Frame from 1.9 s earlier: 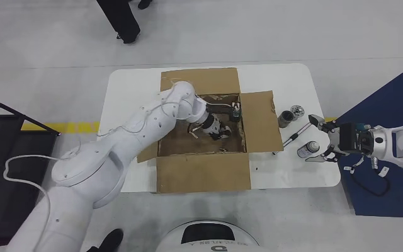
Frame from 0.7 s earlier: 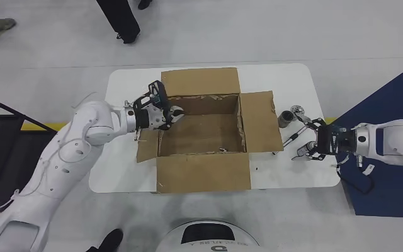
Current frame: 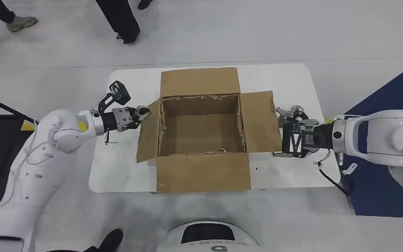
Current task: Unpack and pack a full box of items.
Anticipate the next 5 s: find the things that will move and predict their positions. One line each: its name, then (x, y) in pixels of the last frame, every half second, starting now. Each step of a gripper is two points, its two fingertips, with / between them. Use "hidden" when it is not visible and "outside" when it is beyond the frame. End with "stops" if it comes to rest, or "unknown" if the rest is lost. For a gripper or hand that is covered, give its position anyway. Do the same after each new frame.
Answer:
robot's left gripper: (151, 112)/(151, 113) (141, 101)/(151, 121) (137, 98)/(150, 124) stops
robot's right gripper: (273, 158)/(276, 110) (259, 161)/(256, 111) (252, 146)/(254, 96) (220, 130)/(216, 103) (204, 141)/(200, 123) (205, 147)/(203, 128) (212, 161)/(213, 131) (214, 156)/(216, 122) (216, 158)/(218, 125) (219, 161)/(223, 136) (220, 161)/(225, 138)

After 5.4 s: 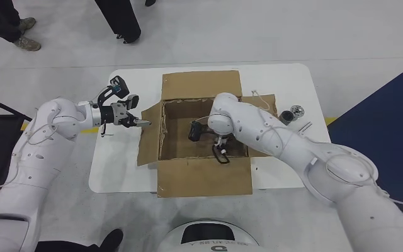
small metal part: hidden hidden hidden hidden hidden hidden hidden hidden (203, 125) hidden (225, 115)
robot's right gripper: (220, 152)/(224, 138) (223, 161)/(228, 142) (227, 153)/(228, 149) (224, 144)/(225, 144) (223, 153)/(226, 139) (227, 155)/(230, 145) (226, 151)/(227, 146) (221, 144)/(221, 143) (204, 129)/(204, 129) (213, 123)/(213, 122) (216, 116)/(216, 115)

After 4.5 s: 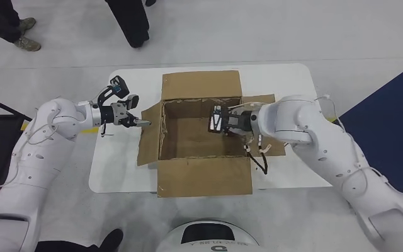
small metal part: hidden (225, 115) (260, 120) (249, 127) (240, 125) (249, 119) (266, 126) (283, 134) (292, 141) (288, 148) (284, 155)
robot's right gripper: (213, 123)/(213, 122) (216, 116)/(216, 115) (262, 113)/(262, 113) (247, 125)/(248, 125) (238, 123)/(238, 123) (248, 114)/(248, 114) (281, 115)/(282, 115) (294, 128)/(294, 128) (297, 138)/(297, 138) (290, 144)/(291, 144) (284, 150)/(284, 150)

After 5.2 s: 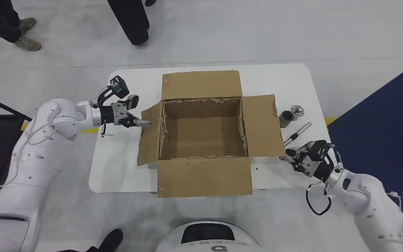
cardboard box: (203, 131) (203, 131) (203, 131) (203, 131) (203, 131) (200, 131) (194, 130) (181, 130) stops
robot's left gripper: (137, 98)/(150, 124) (137, 98)/(150, 124) (137, 98)/(150, 124) (137, 98)/(150, 124) (137, 98)/(150, 124) (128, 95)/(142, 122) (124, 96)/(138, 125) stops
robot's right gripper: (283, 151)/(283, 150) (279, 152)/(279, 151) (278, 153)/(282, 148) (289, 152)/(300, 139) (285, 160)/(310, 128) (257, 143)/(279, 112) (235, 145)/(253, 114) (222, 146)/(239, 114) (265, 150)/(286, 122) (268, 153)/(289, 125) (269, 162)/(288, 134)

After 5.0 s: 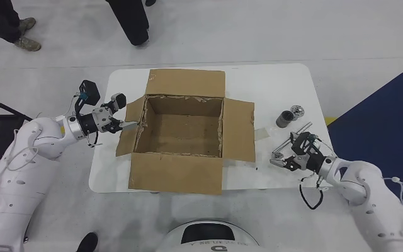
small metal part: (276, 157) (276, 157) (275, 157) (276, 156) (276, 156) (276, 155) (277, 146) (261, 130) (214, 131) (177, 141) (169, 151)
robot's right gripper: (269, 162)/(288, 134) (267, 163)/(290, 141) (268, 158)/(281, 147) (271, 156)/(284, 146) (269, 161)/(288, 146) (275, 153)/(281, 149) (278, 142)/(283, 137) (269, 132)/(274, 127) (203, 126)/(207, 120) (186, 123)/(187, 123) (208, 106)/(213, 102)

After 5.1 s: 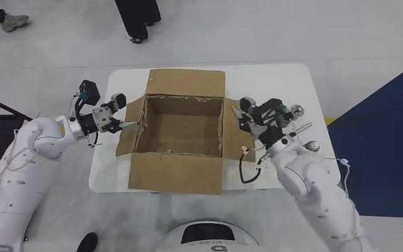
spray can: (308, 149) (308, 149) (308, 149) (309, 136) (281, 124) (215, 119) (191, 116) (191, 117) (191, 122) (189, 130) (187, 135)
robot's right gripper: (231, 104)/(241, 98) (314, 129)/(340, 131) (299, 141)/(326, 144) (303, 137)/(309, 138) (282, 116)/(290, 112) (197, 122)/(203, 114) (182, 117)/(188, 111) (184, 115)/(190, 110) (187, 126)/(193, 121) (186, 134)/(192, 128) (175, 139)/(192, 122)

